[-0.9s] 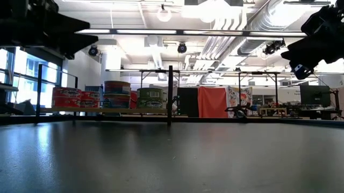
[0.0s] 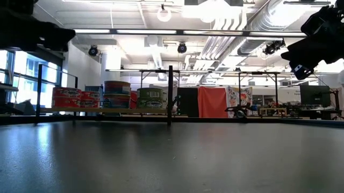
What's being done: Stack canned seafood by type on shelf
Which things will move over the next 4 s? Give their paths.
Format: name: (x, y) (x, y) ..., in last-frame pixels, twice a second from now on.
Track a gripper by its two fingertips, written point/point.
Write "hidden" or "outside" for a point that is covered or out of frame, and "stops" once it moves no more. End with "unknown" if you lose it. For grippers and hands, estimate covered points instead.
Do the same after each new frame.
left gripper: (75, 32)/(75, 34) (80, 36)/(80, 39) (84, 40)/(84, 43) (88, 44)/(88, 47) stops

